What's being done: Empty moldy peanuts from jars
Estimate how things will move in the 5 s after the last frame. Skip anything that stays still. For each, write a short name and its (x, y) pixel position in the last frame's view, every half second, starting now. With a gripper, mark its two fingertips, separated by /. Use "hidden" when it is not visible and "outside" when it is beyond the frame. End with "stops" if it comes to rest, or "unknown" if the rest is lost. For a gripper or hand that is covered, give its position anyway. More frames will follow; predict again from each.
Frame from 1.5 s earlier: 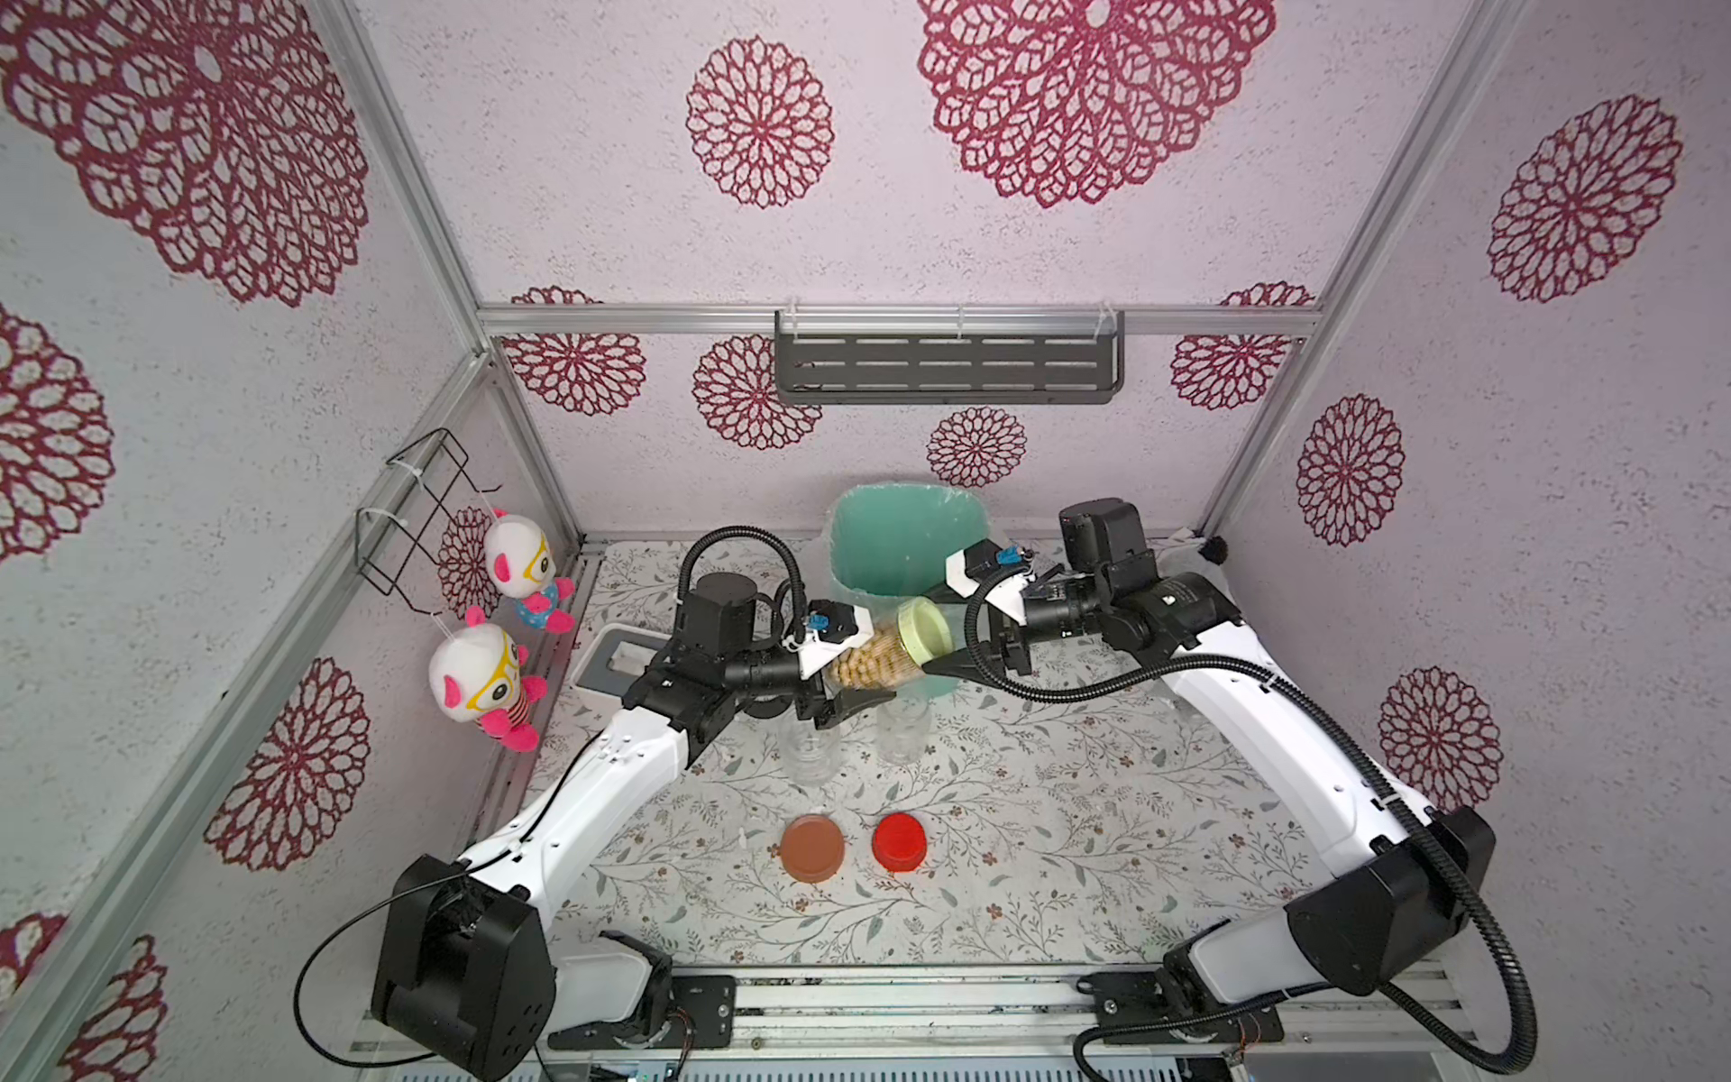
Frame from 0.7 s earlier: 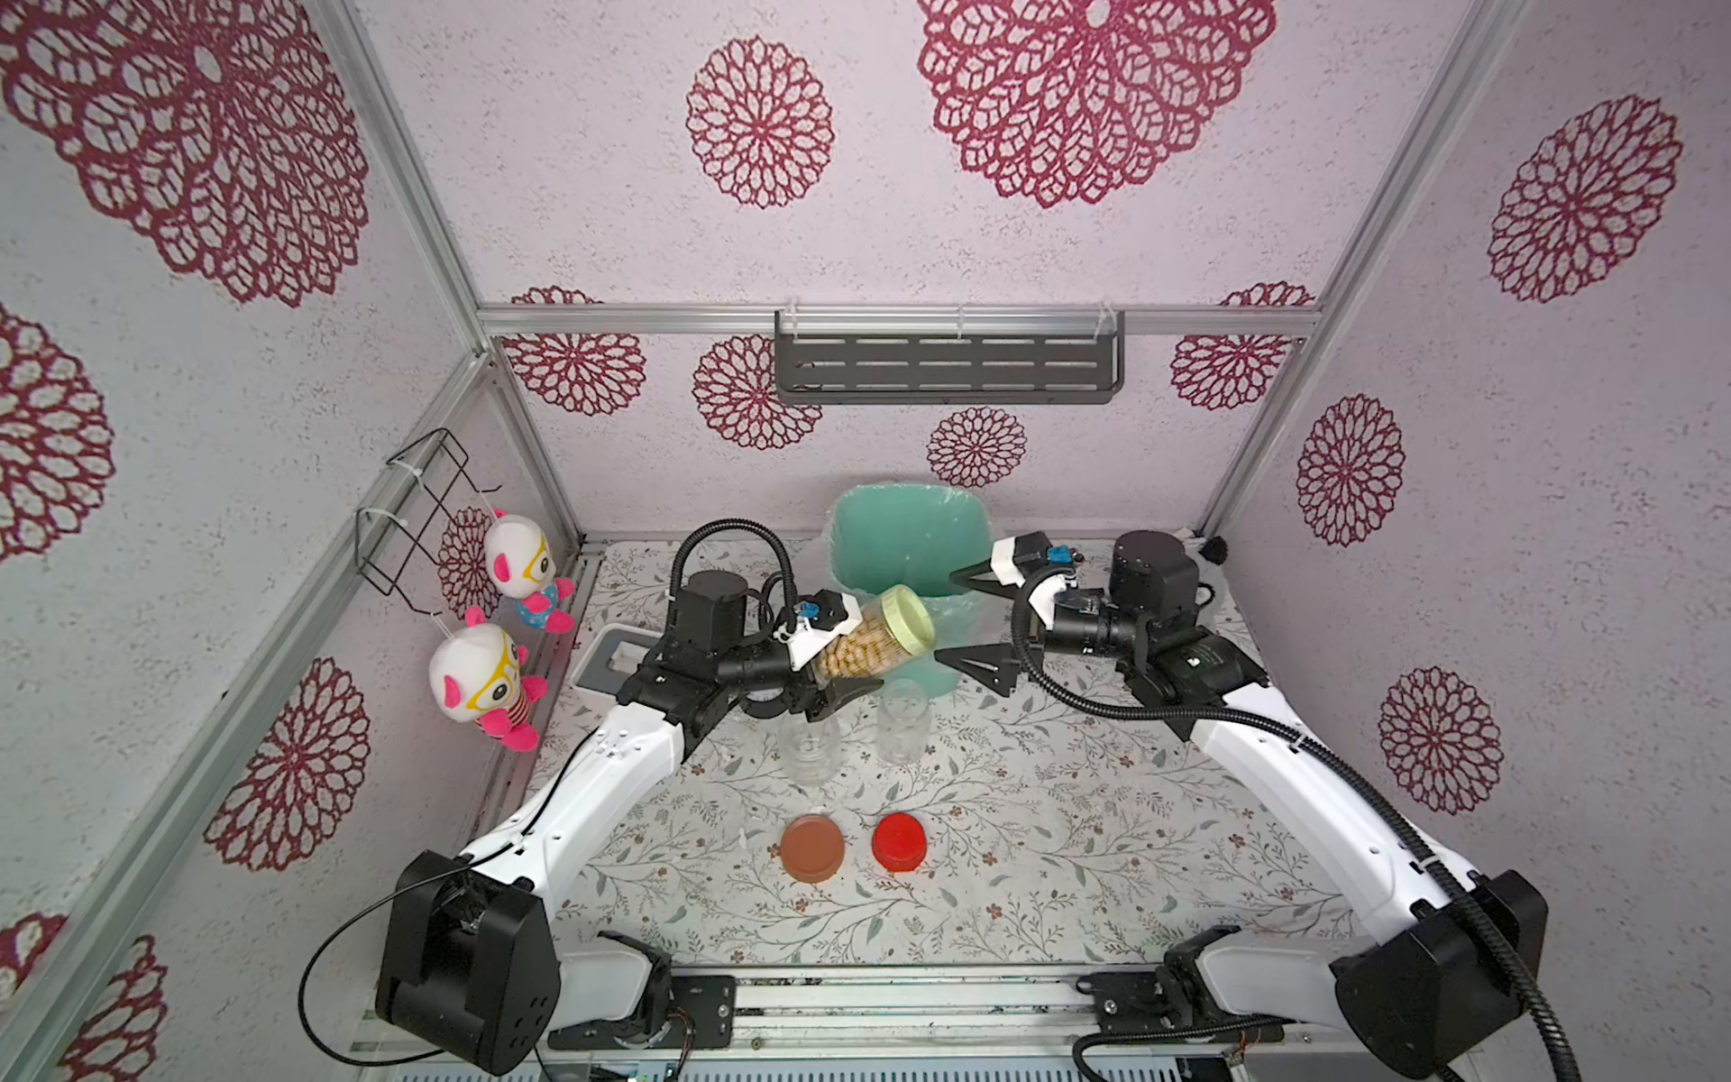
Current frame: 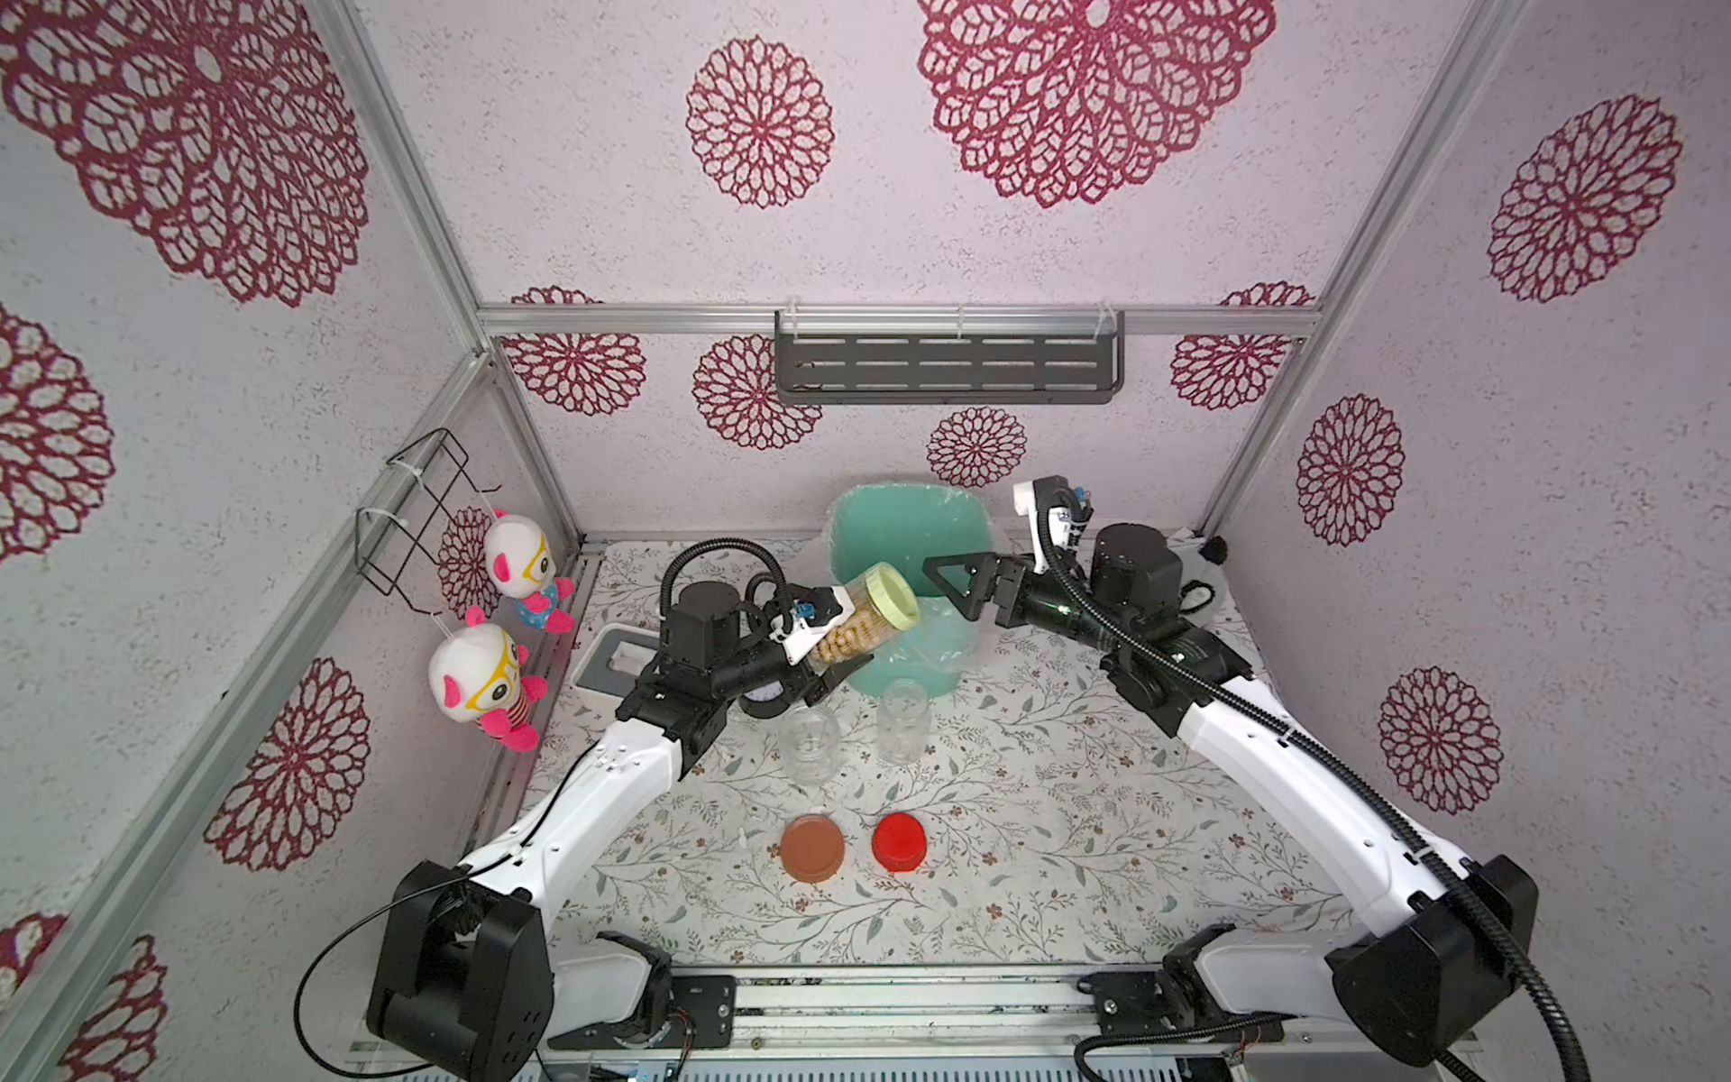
light green lid: (890, 595) (888, 594) (887, 592) (887, 592) (888, 593) (900, 607) (913, 620) (915, 625) (903, 615) (892, 599) (886, 592)
robot's left gripper: (839, 600)/(870, 657) (836, 597)/(868, 654) (836, 597)/(868, 654) (836, 597)/(868, 654) (836, 598)/(868, 655) (845, 612)/(872, 671) (865, 624)/(884, 686) (861, 627)/(880, 688) (855, 619)/(877, 678) (838, 602)/(869, 658) (834, 595)/(866, 652)
robot's right gripper: (925, 565)/(965, 565) (887, 574)/(930, 582) (876, 578)/(918, 585) (872, 583)/(911, 589) (871, 589)/(902, 593) (884, 615)/(908, 602) (911, 651)/(918, 604) (919, 662)/(924, 593) (925, 651)/(937, 587) (918, 558)/(949, 550) (883, 577)/(918, 583)

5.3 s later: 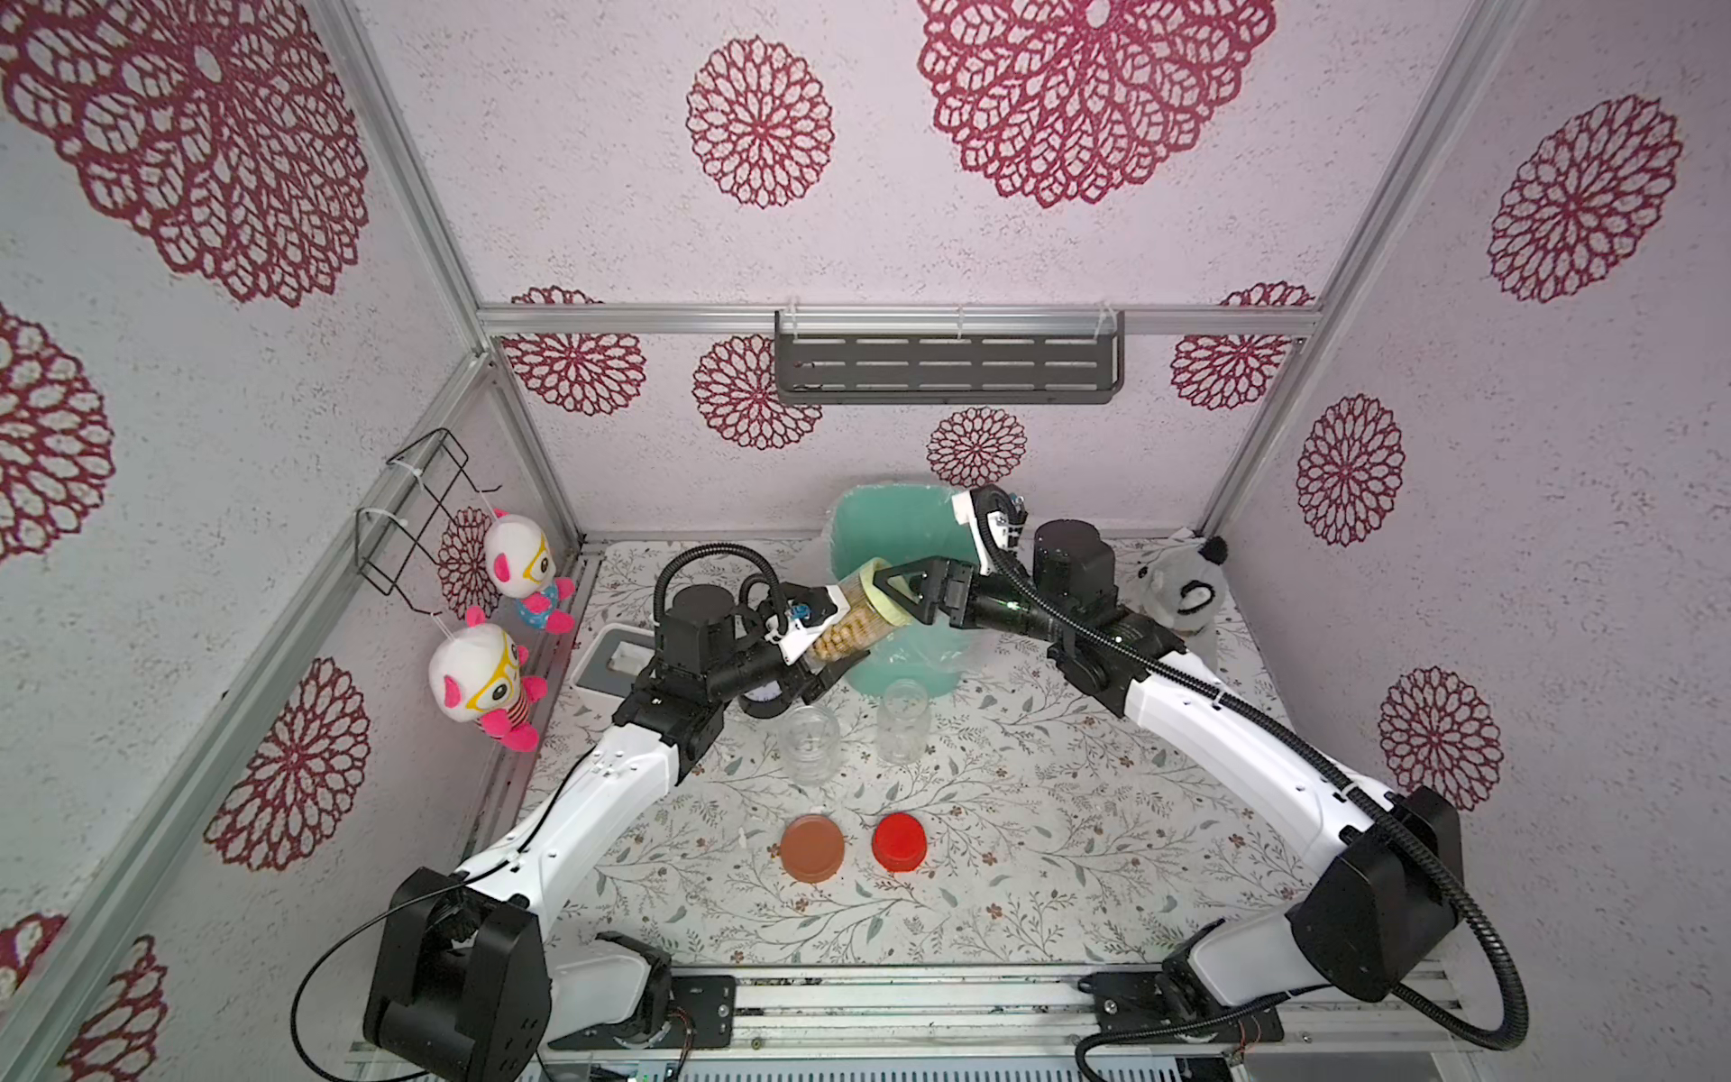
light green lid: (884, 590) (884, 590) (884, 592) (885, 593) (894, 604) (912, 622) (911, 625) (906, 621) (895, 605) (887, 595) (885, 593)
robot's left gripper: (833, 596)/(866, 652) (834, 596)/(866, 652) (835, 596)/(867, 653) (835, 597)/(867, 654) (839, 605)/(868, 663) (861, 623)/(880, 685) (869, 629)/(884, 692) (859, 625)/(878, 685) (844, 612)/(870, 669) (833, 599)/(865, 655) (831, 598)/(864, 654)
robot's right gripper: (876, 577)/(910, 582) (870, 588)/(904, 593) (870, 586)/(904, 588) (869, 589)/(903, 589) (878, 604)/(904, 592) (906, 649)/(913, 600) (919, 664)/(917, 602) (920, 658)/(926, 588) (913, 582)/(944, 560) (894, 560)/(930, 565) (872, 571)/(911, 577)

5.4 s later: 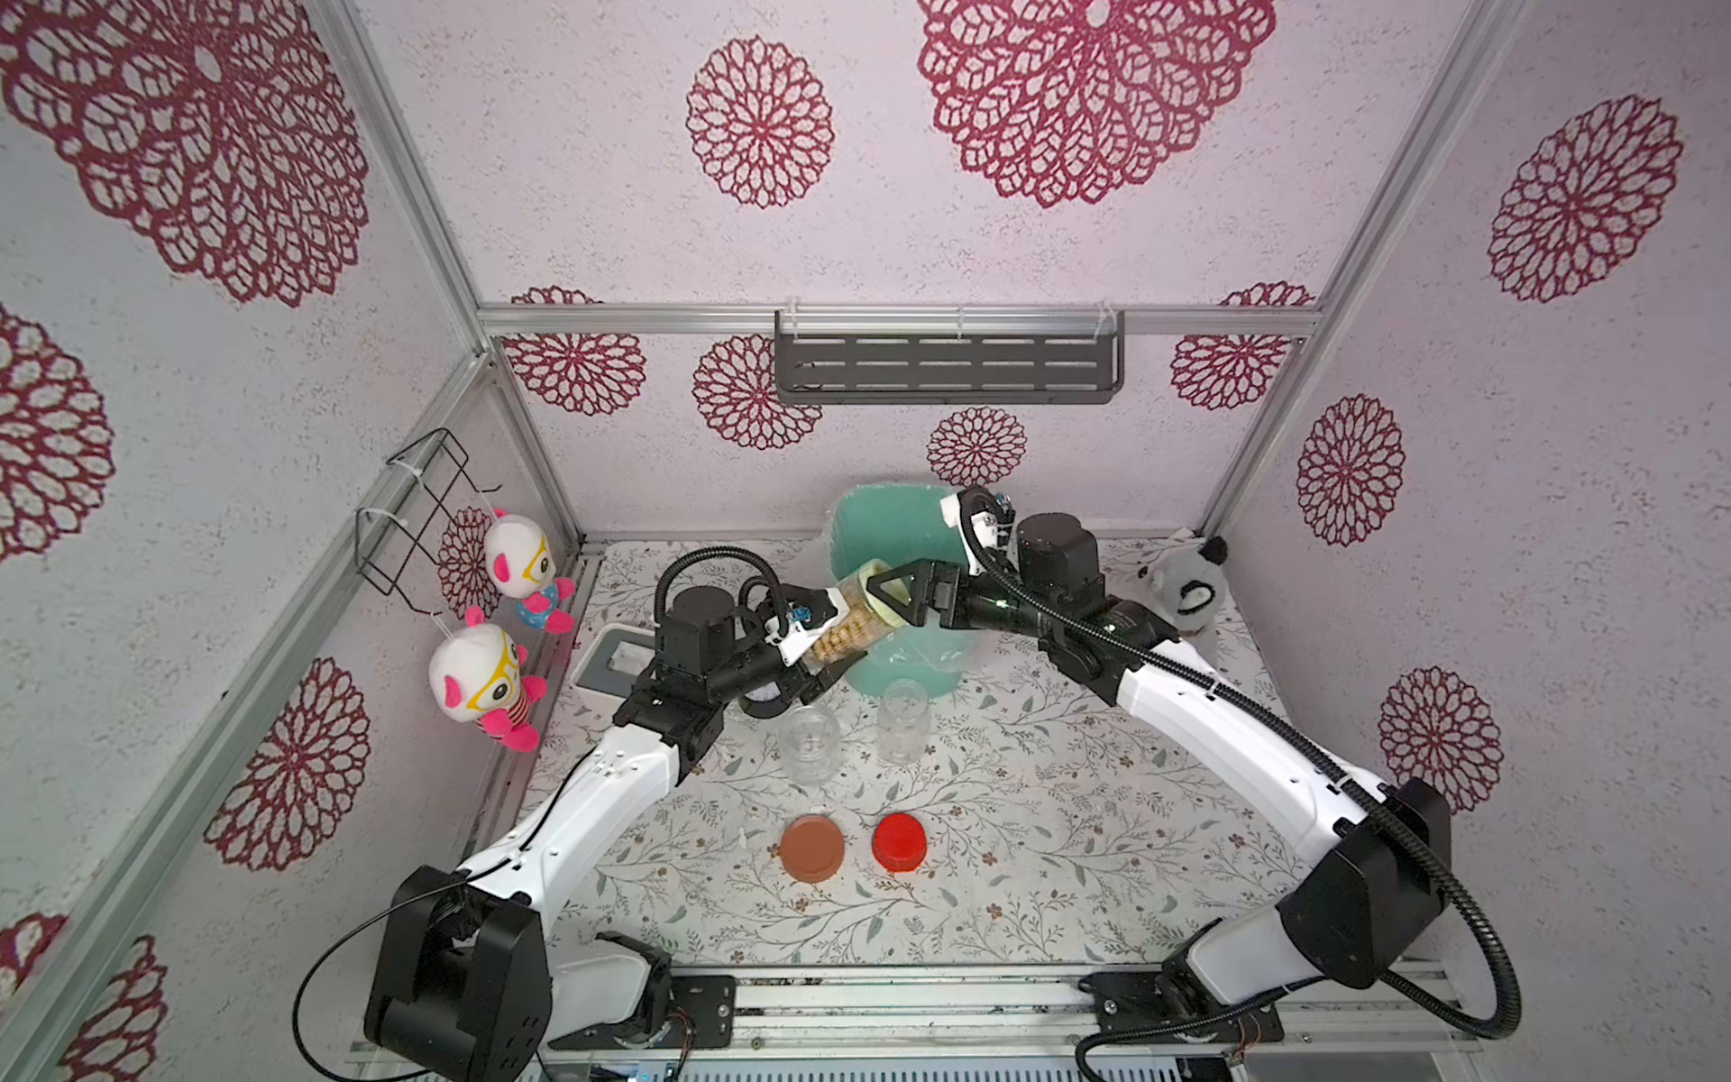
light green lid: (884, 592) (884, 592) (893, 603) (902, 615) (912, 625) (907, 619) (895, 606) (884, 598) stops
robot's left gripper: (831, 597)/(863, 653) (831, 597)/(863, 653) (831, 597)/(863, 653) (849, 613)/(874, 673) (862, 622)/(881, 685) (852, 622)/(873, 682) (845, 610)/(870, 669) (830, 601)/(862, 658) stops
robot's right gripper: (869, 584)/(910, 589) (860, 584)/(897, 587) (861, 586)/(893, 588) (886, 628)/(904, 596) (905, 656)/(906, 598) (899, 662)/(906, 592) (907, 618)/(932, 567) (907, 563)/(942, 565) (876, 579)/(914, 586) stops

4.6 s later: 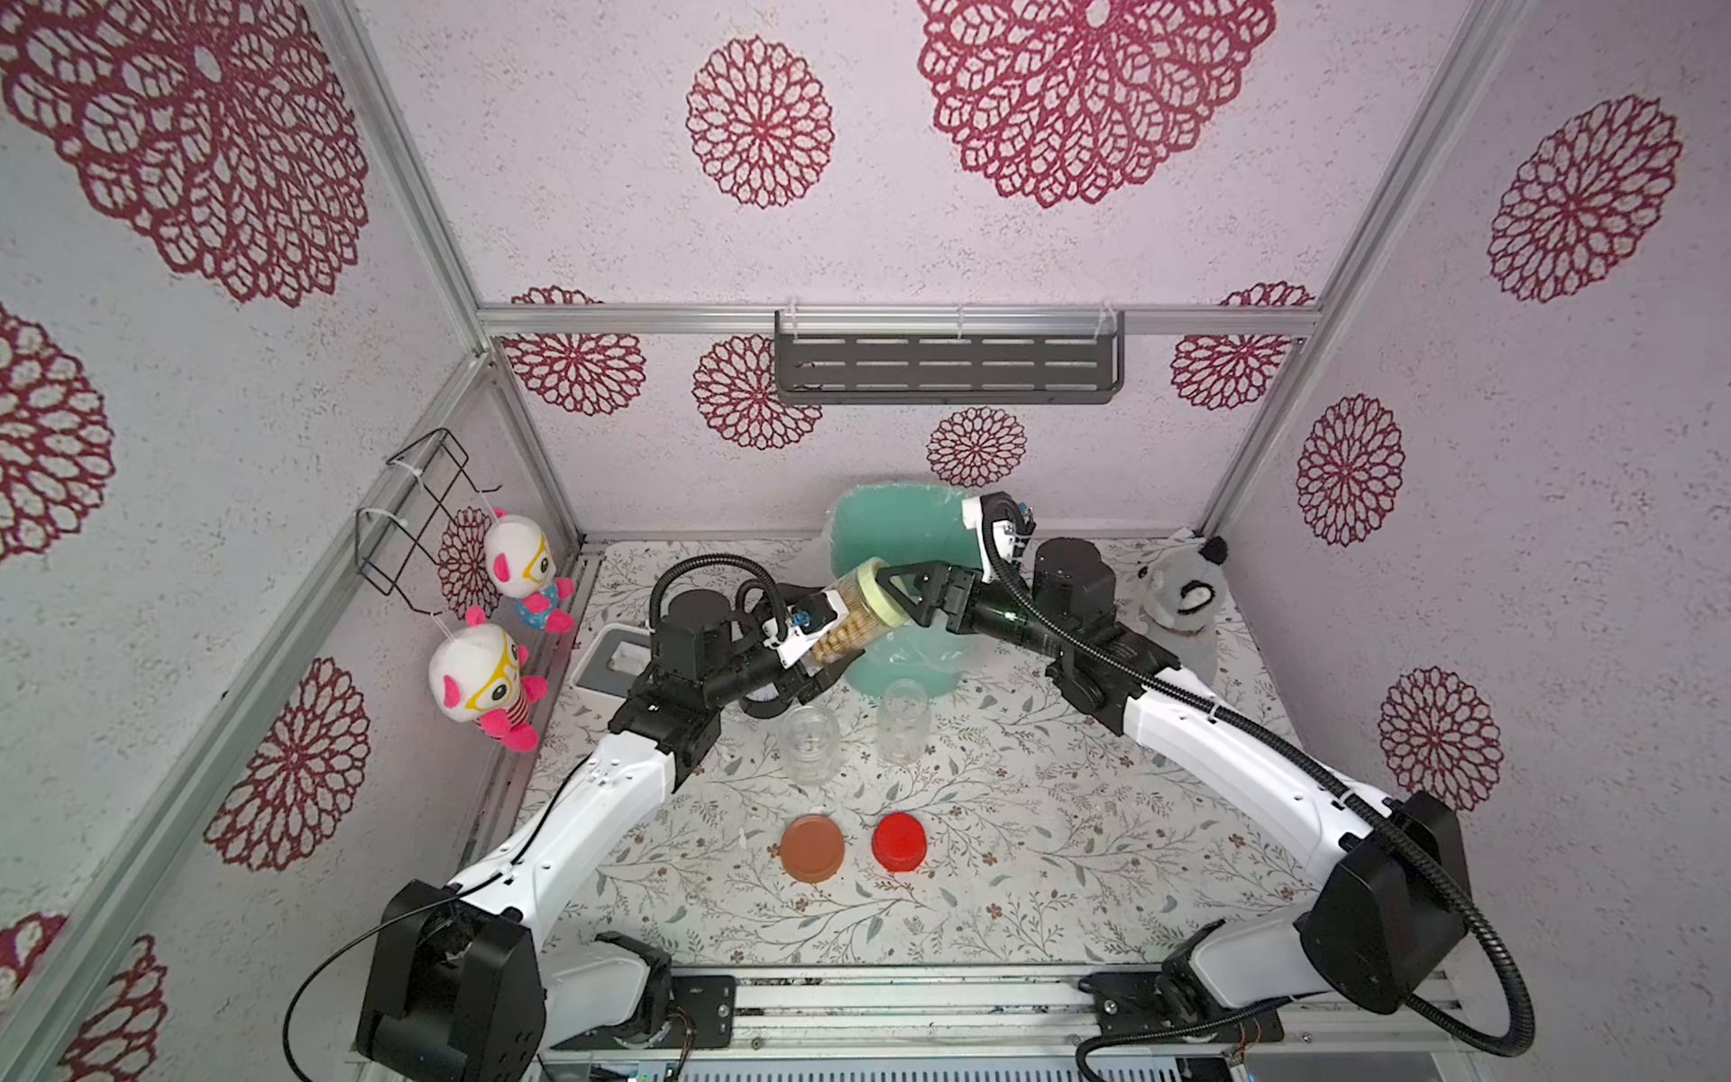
clear peanut jar: (847, 617) (847, 617) (847, 617) (847, 620) (849, 627) (859, 638) (870, 646) (858, 637) (846, 626) (838, 617) (836, 614)
light green lid: (882, 590) (882, 590) (882, 592) (882, 596) (887, 605) (902, 613) (916, 627) (901, 617) (884, 603) (875, 589) (874, 584)
peanuts: (841, 630) (841, 630) (841, 633) (841, 637) (844, 643) (851, 654) (862, 660) (850, 651) (840, 639) (833, 630) (830, 628)
robot's left gripper: (828, 594)/(861, 651) (828, 594)/(861, 651) (828, 595)/(861, 652) (829, 597)/(861, 654) (830, 607)/(860, 665) (846, 611)/(869, 674) (859, 620)/(877, 685) (843, 618)/(866, 678) (831, 605)/(860, 663) (818, 591)/(853, 646) (818, 590)/(853, 646)
robot's right gripper: (879, 575)/(914, 580) (873, 580)/(906, 584) (865, 580)/(896, 583) (864, 586)/(891, 589) (866, 601)/(891, 596) (893, 635)/(901, 589) (915, 661)/(906, 595) (920, 658)/(918, 581) (918, 580)/(950, 547) (897, 562)/(932, 571) (872, 568)/(905, 577)

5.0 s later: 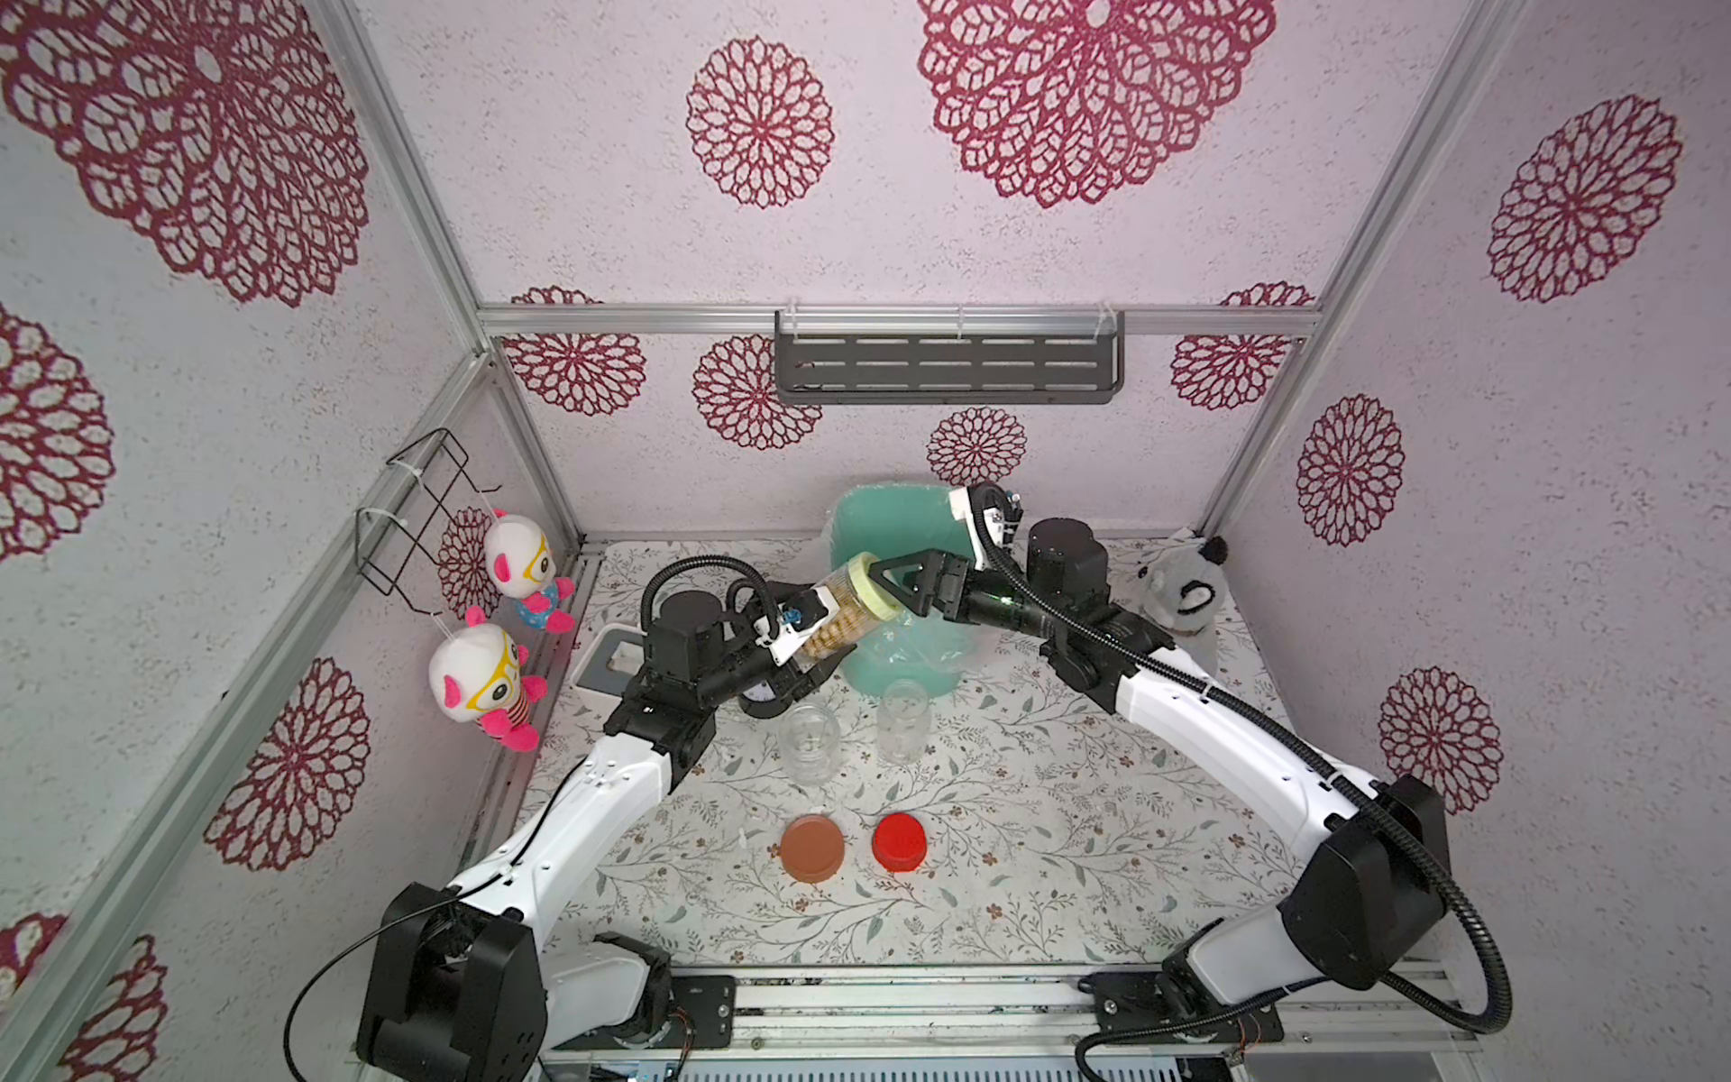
light green lid: (874, 584) (874, 584) (874, 584) (879, 592) (893, 603) (935, 608) (990, 712) (1014, 796) (1002, 822) (990, 827) (990, 834)
robot's right gripper: (872, 569)/(904, 578) (860, 579)/(891, 586) (862, 583)/(888, 586) (871, 595)/(894, 589) (891, 625)/(903, 586) (926, 633)/(944, 586) (983, 741)/(1003, 685) (1011, 841)/(1018, 780) (999, 863)/(1003, 805) stops

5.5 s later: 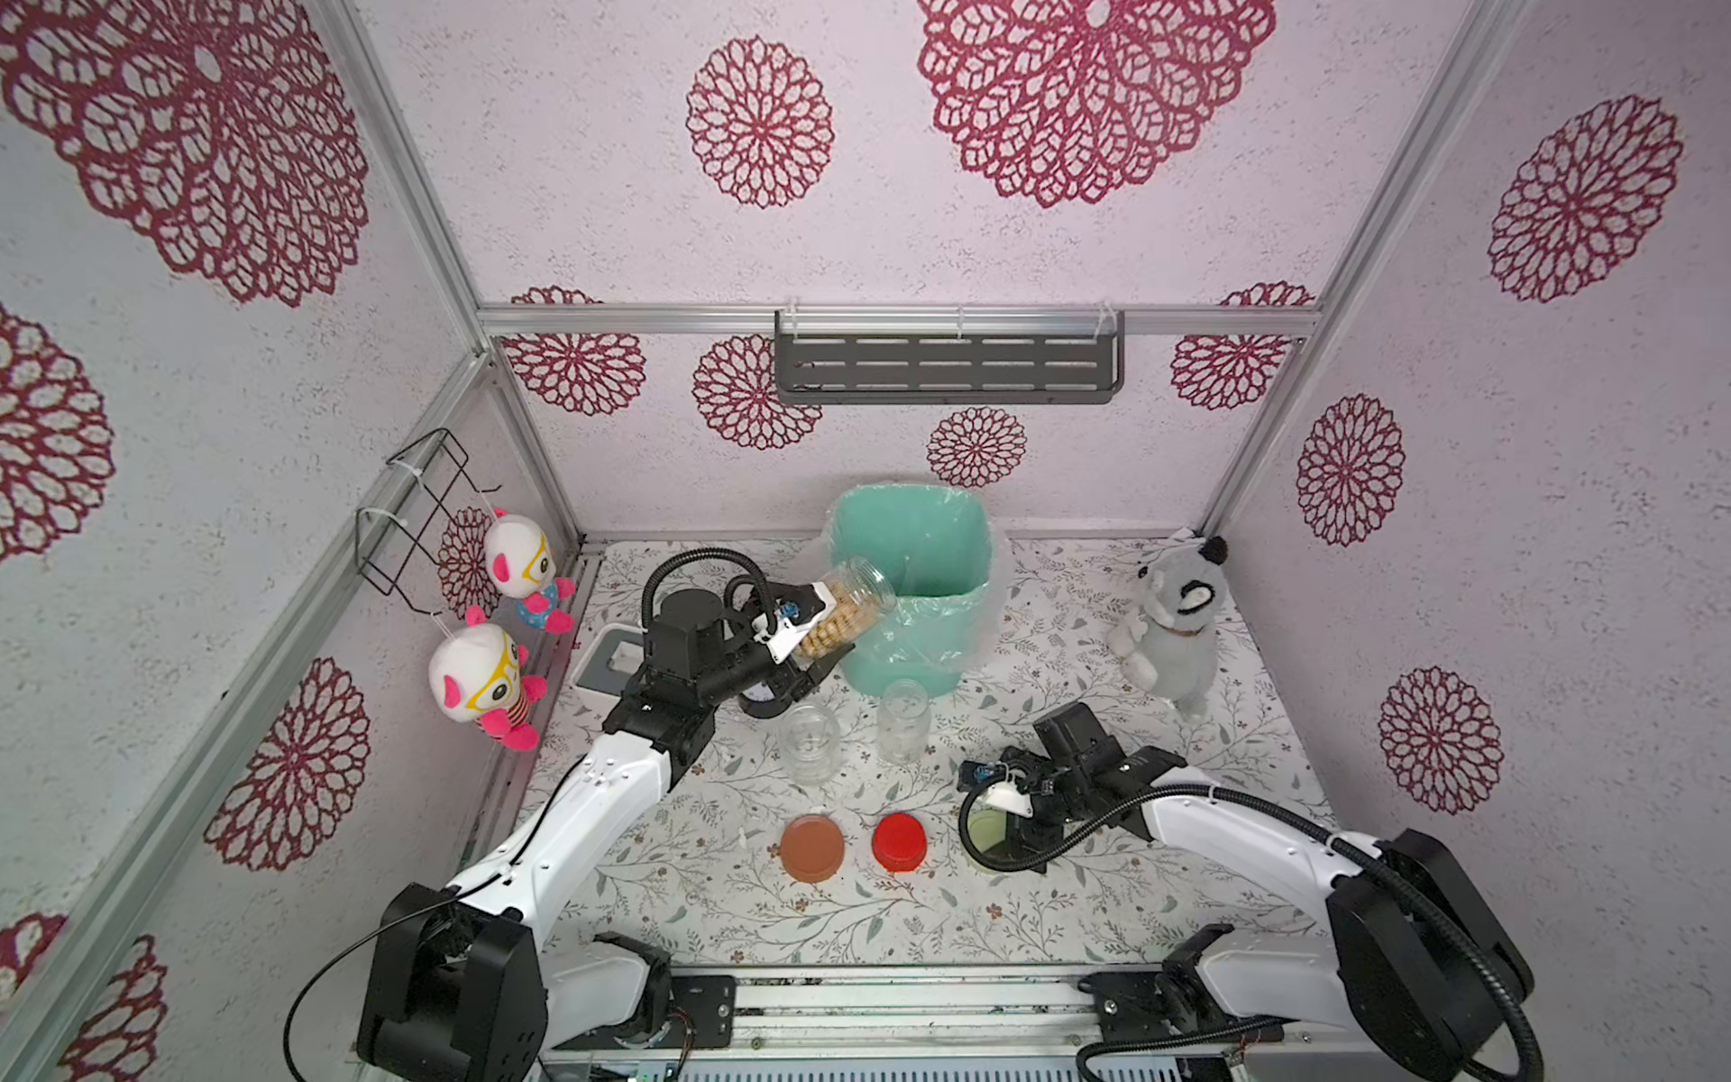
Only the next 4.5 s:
clear peanut jar: (844, 611) (847, 598) (838, 573) (828, 549) (844, 543) (863, 549) (871, 555) stops
peanuts: (836, 625) (838, 614) (830, 587) (825, 560) (841, 556) (860, 563) (874, 571) (898, 576) hidden hidden
robot's left gripper: (813, 592)/(849, 645) (817, 582)/(853, 636) (806, 551)/(836, 613) (798, 521)/(820, 586) (812, 510)/(823, 577) (830, 513)/(831, 579) (835, 515)/(831, 579) (842, 505)/(833, 570) stops
robot's right gripper: (986, 857)/(990, 785) (959, 760)/(1000, 701) (954, 660)/(1012, 634) stops

